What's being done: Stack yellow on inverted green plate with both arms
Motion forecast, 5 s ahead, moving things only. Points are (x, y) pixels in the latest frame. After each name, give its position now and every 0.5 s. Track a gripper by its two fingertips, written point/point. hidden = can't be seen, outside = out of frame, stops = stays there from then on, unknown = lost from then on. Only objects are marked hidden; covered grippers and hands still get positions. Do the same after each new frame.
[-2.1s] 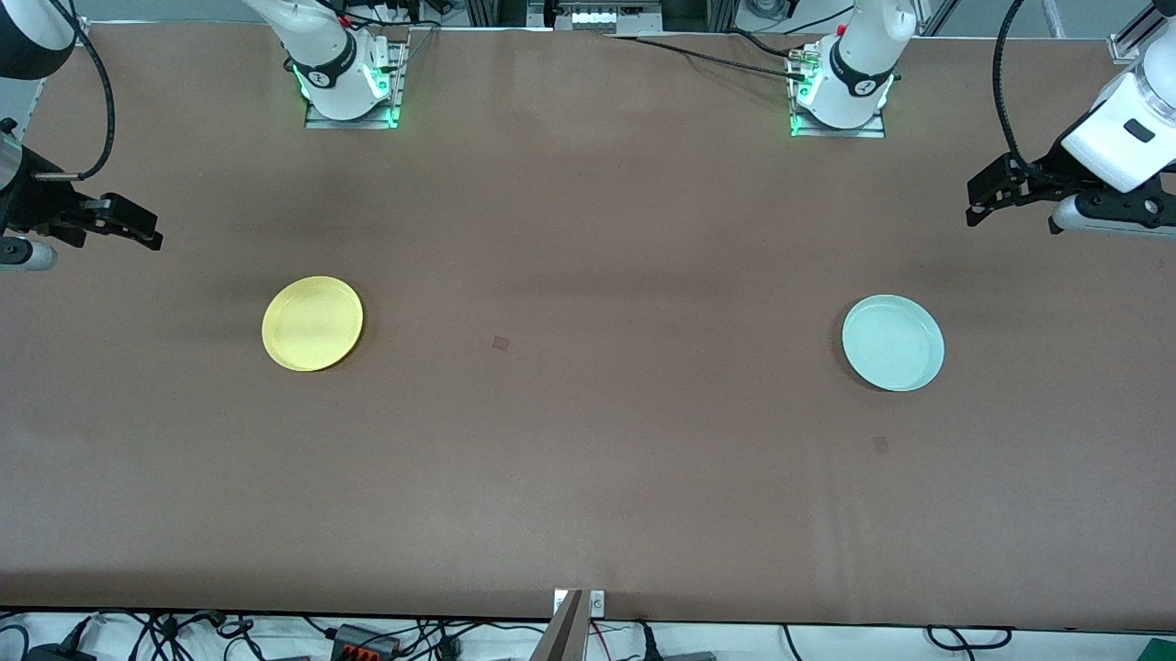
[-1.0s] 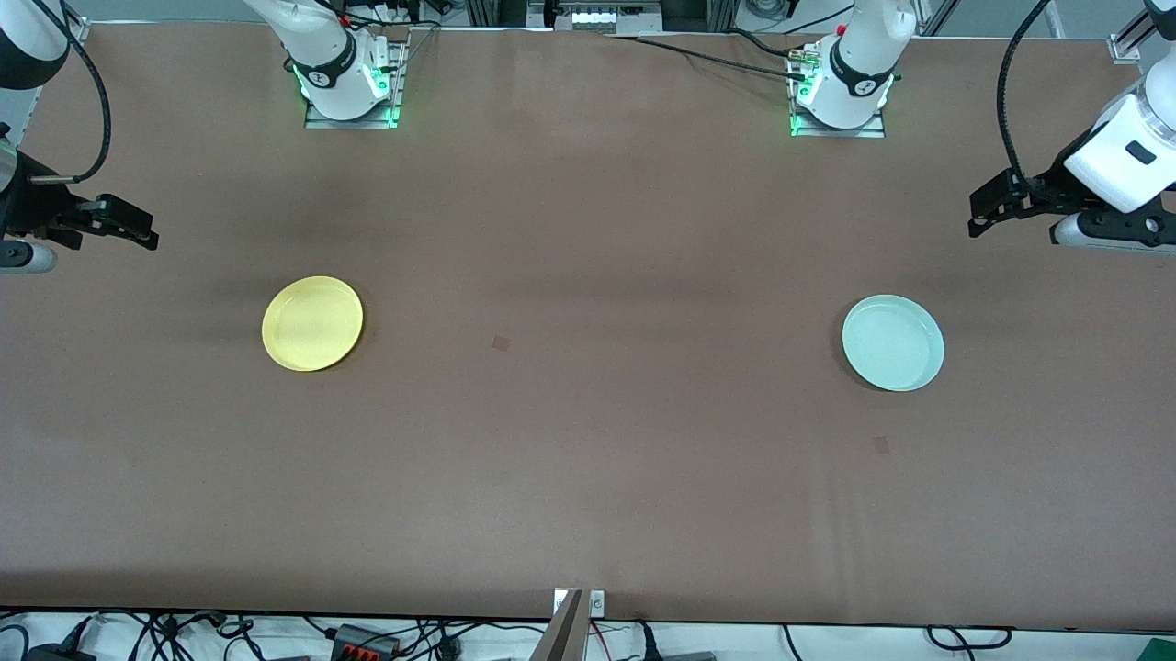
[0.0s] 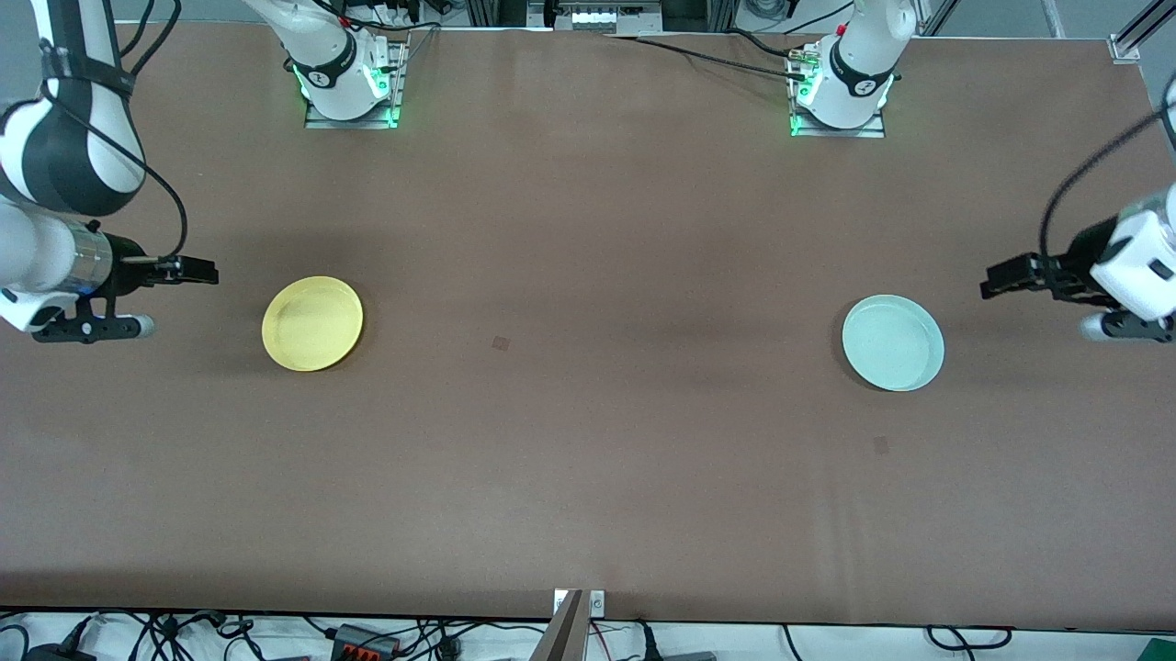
yellow plate: (312, 323) (312, 323) (312, 323) (312, 323) (312, 323) (313, 327) (305, 331) (316, 334) (360, 336) (378, 334) (383, 333)
pale green plate: (893, 342) (893, 342) (893, 342) (893, 342) (893, 346) (896, 379) (874, 378) (838, 360) (796, 349) (766, 344) (744, 342)
robot's left gripper: (986, 292)/(1051, 293) (981, 329)/(1032, 331) (938, 358)/(974, 368) (924, 355)/(943, 366) (935, 364)/(936, 365) (948, 404)/(949, 405) (934, 394)/(936, 394) (887, 347)/(889, 347) (821, 326)/(823, 326) (796, 317)/(797, 317) (748, 318)/(751, 316)
robot's right gripper: (154, 280)/(212, 278) (193, 296)/(246, 293) (216, 312)/(264, 312) (234, 324)/(279, 325) (254, 324)/(282, 325) (268, 324)/(269, 324) (245, 326)/(247, 326) (263, 334)/(264, 333) (299, 335)/(300, 334) (330, 330)/(331, 330) (328, 330)/(329, 330)

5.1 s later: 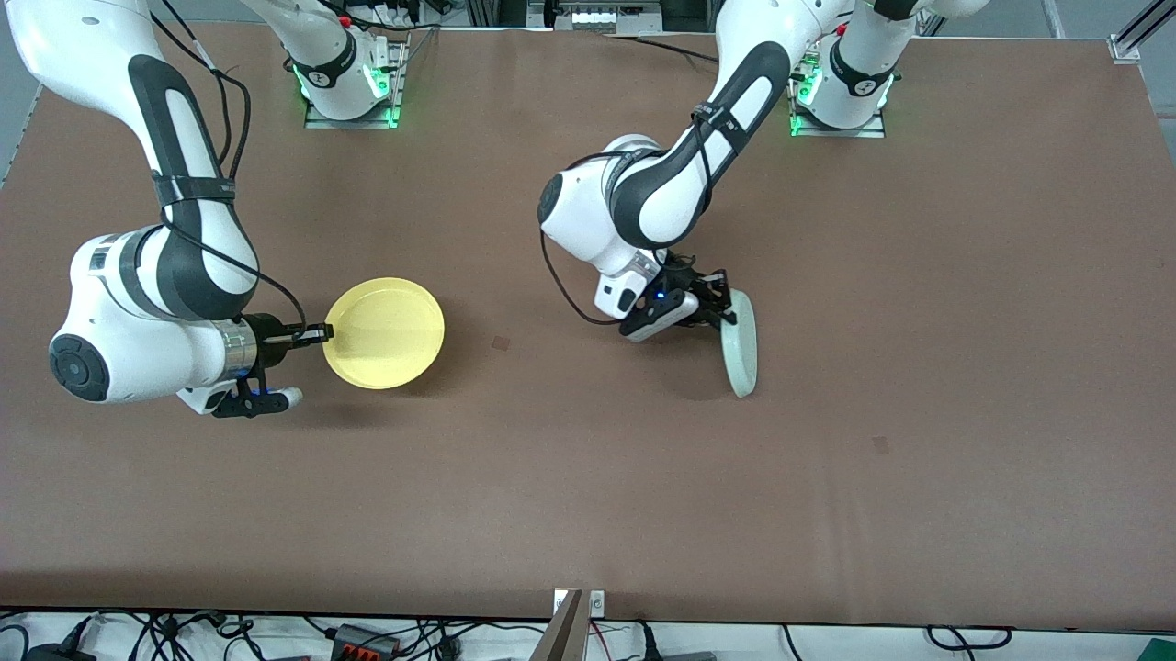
yellow plate: (384, 332) (401, 331) (405, 335) (441, 340) (524, 351) (606, 363) (654, 362) (674, 355) stops
pale green plate: (739, 342) (683, 355) stops
robot's left gripper: (720, 326)/(730, 321) (647, 354)/(694, 337) (645, 361)/(695, 343) (721, 370)/(780, 359) (819, 307)/(886, 311) (907, 253)/(978, 263) (954, 250)/(1028, 260) (994, 237)/(1072, 255) (992, 224)/(1073, 246) stops
robot's right gripper: (326, 331)/(327, 331) (346, 329)/(347, 329) (343, 332)/(344, 331) (384, 338)/(385, 338) (473, 343)/(474, 343) (561, 347)/(562, 347) (617, 338)/(619, 338) (630, 328)/(631, 329) (631, 329)/(632, 329) (610, 335)/(635, 345) (500, 358)/(551, 369)

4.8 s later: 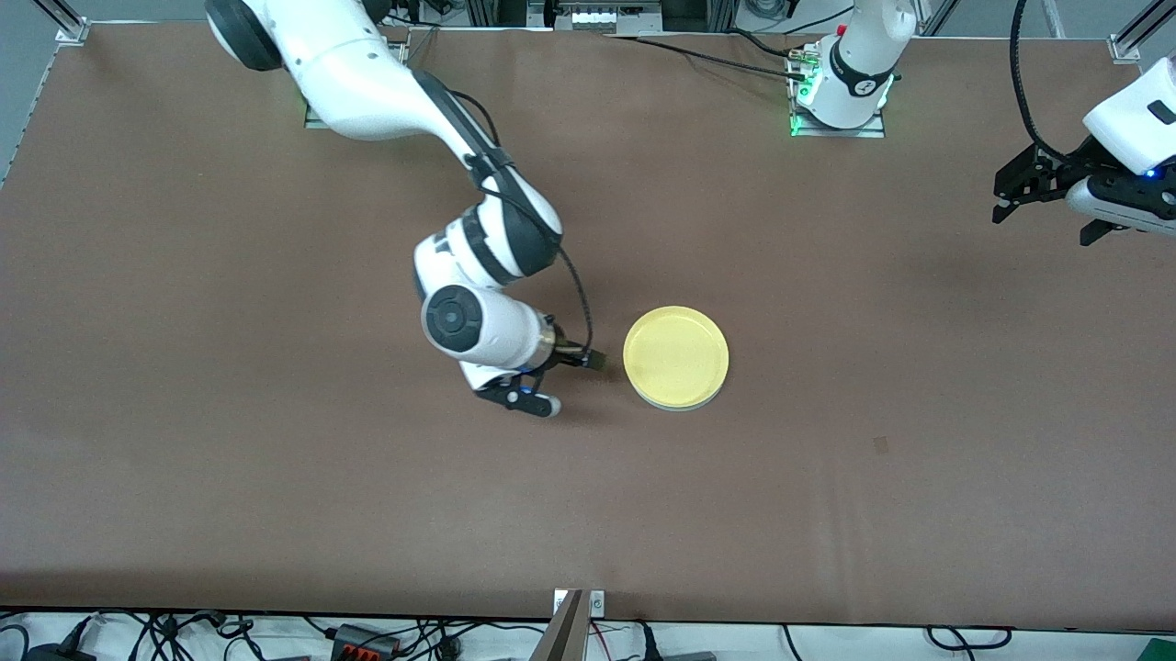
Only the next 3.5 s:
robot's right gripper: (546, 348)/(593, 361) (414, 366)/(469, 374) (273, 377)/(331, 384) (127, 359)/(193, 364) (58, 306)/(129, 308) (64, 278)/(135, 281) (74, 258)/(144, 261) (76, 262)/(147, 264)

